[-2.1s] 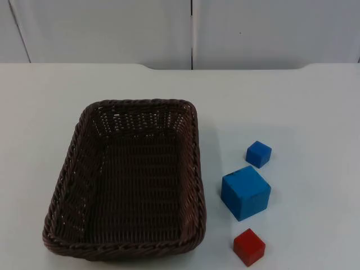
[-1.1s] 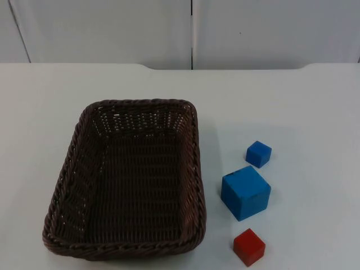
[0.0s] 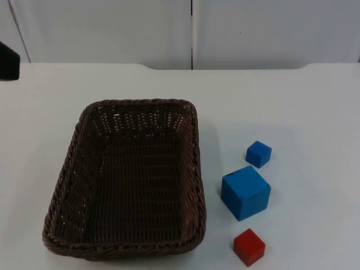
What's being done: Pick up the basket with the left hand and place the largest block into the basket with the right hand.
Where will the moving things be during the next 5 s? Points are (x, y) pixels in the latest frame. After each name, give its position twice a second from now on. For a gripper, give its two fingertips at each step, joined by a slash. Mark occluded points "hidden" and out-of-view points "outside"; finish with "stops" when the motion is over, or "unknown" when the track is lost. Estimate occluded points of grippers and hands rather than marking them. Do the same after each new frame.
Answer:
dark brown wicker basket: (128, 180) (128, 180) (128, 180) (128, 180) (128, 180) (128, 180) (128, 180) (128, 180) (128, 180) (128, 180) (119, 182)
robot's left gripper: outside outside/(28, 76) outside/(57, 94) (14, 124)/(68, 111) (35, 153)/(87, 143) (41, 172)/(91, 163) (42, 178)/(91, 169) (44, 181)/(89, 173) (44, 182)/(90, 174) (56, 181)/(99, 176) (77, 180)/(84, 179)

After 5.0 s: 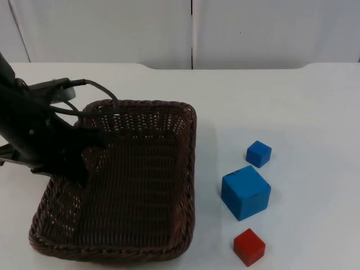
dark brown wicker basket: (119, 182) (118, 154) (117, 130) (118, 128) (120, 130) (121, 128) stops
robot's left gripper: (77, 180)/(84, 179) (74, 148)/(81, 147) (69, 123)/(77, 120) (70, 123)/(77, 121) (71, 125)/(78, 122) (74, 123)/(81, 120) stops
robot's right gripper: outside outside outside outside outside outside outside outside outside (312, 179)/(353, 148) (265, 188)/(306, 158)

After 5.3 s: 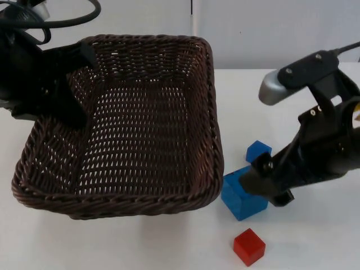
large blue cube: (246, 192) (246, 192) (246, 192) (247, 191) (249, 186) (255, 174) (281, 138) (318, 114) (323, 106) (295, 71) (229, 44)
robot's right gripper: (252, 182)/(294, 154) (249, 199)/(290, 172) (243, 205)/(285, 182) (238, 195)/(280, 175) (250, 198)/(273, 187) (254, 183)/(279, 171) (285, 149)/(311, 135) (330, 125)/(356, 110) (339, 131)/outside (313, 68)/(341, 56) (232, 49)/(258, 41)

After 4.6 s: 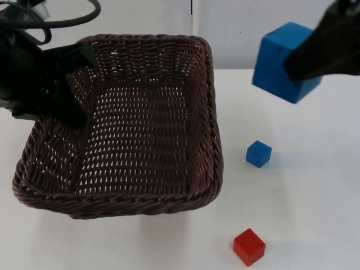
dark brown wicker basket: (123, 127) (123, 127) (123, 126) (123, 127) (123, 129) (123, 129) (123, 135) (125, 151) (134, 158) stops
large blue cube: (288, 62) (214, 39) (168, 67) (160, 97) (165, 109) (165, 109) (164, 117) (163, 135) (168, 145) stops
robot's left gripper: (75, 122)/(82, 119) (75, 122)/(82, 119) (74, 122)/(82, 119) (75, 122)/(82, 120) (75, 123)/(82, 120) (74, 123)/(82, 120) (74, 120)/(81, 117) (79, 135)/(85, 133) (95, 151)/(102, 150) (97, 154)/(105, 152) (80, 153)/(111, 148)
robot's right gripper: (297, 71)/(324, 59) (216, 42)/(242, 35) (157, 68)/(182, 59) (157, 100)/(180, 89) (152, 101)/(183, 86) (155, 76)/(188, 61) (189, 15)/(227, 2) outside outside outside outside

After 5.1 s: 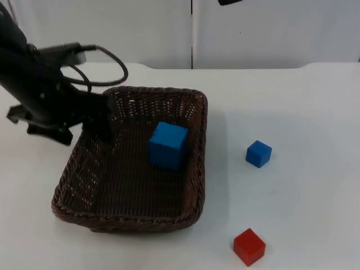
robot's left gripper: (76, 144)/(107, 141) (63, 96)/(97, 94) (36, 70)/(74, 69) outside/(21, 17) outside outside outside outside outside outside outside

